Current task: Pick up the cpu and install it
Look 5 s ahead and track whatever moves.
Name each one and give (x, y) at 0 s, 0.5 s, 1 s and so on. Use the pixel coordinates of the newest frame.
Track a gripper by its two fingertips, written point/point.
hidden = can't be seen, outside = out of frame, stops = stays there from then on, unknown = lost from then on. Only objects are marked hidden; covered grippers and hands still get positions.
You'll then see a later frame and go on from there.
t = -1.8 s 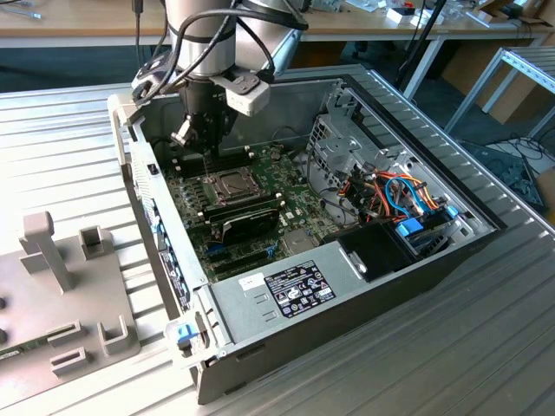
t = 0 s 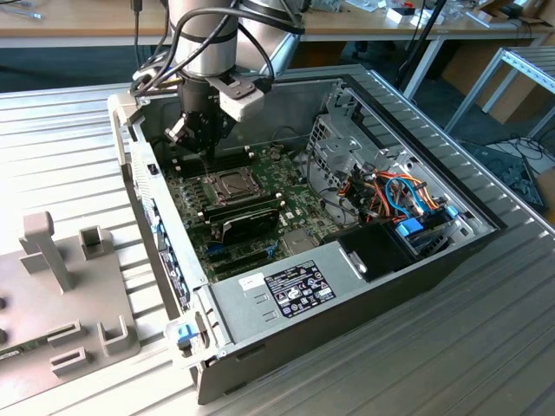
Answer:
gripper: (207, 160)/(207, 160) (200, 162)/(201, 162) (200, 162)/(200, 162) (199, 160)/(200, 160) (198, 157)/(198, 157) stops

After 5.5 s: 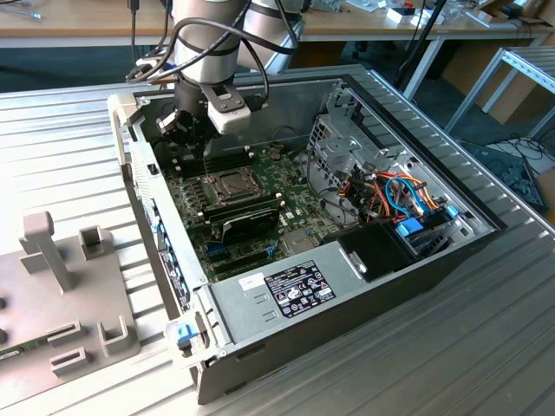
metal CPU socket lever: (206, 165) (206, 164) (206, 164) (207, 164) (207, 163) (208, 162) (214, 163) (221, 163) stops
gripper: (196, 154)/(196, 154) (197, 154)/(197, 154) (198, 154)/(199, 154) (201, 153)/(202, 153) (204, 153)/(204, 153) (205, 153)/(205, 153) (207, 152)/(207, 152) (208, 152)/(208, 152) (211, 152)/(211, 152) (217, 152)/(218, 151) (222, 151)/(223, 151)

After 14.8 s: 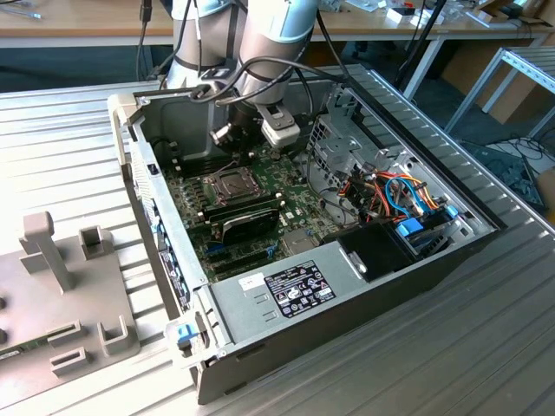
gripper: (238, 161)/(238, 161) (238, 162)/(238, 162) (238, 163)/(238, 163) (239, 165)/(239, 165) (239, 166)/(239, 166) (239, 167)/(239, 167) (238, 162)/(238, 162) (238, 162)/(238, 162) (238, 159)/(238, 159) (239, 151)/(240, 151) (241, 143)/(241, 143)

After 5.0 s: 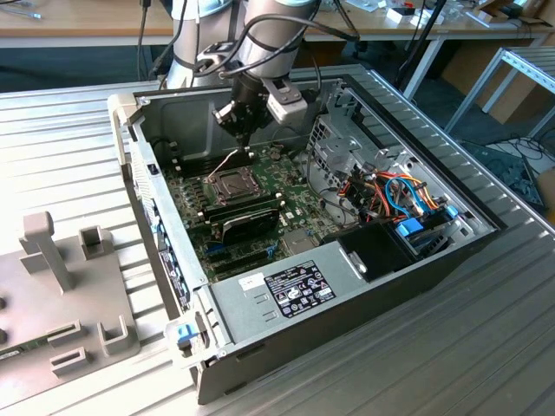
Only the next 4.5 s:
gripper: (241, 143)/(241, 143) (241, 140)/(242, 140) (241, 139)/(242, 139) (242, 138)/(242, 138) (242, 137)/(242, 137) (243, 132)/(243, 132) (243, 131)/(243, 131) (241, 131)/(242, 131) stops

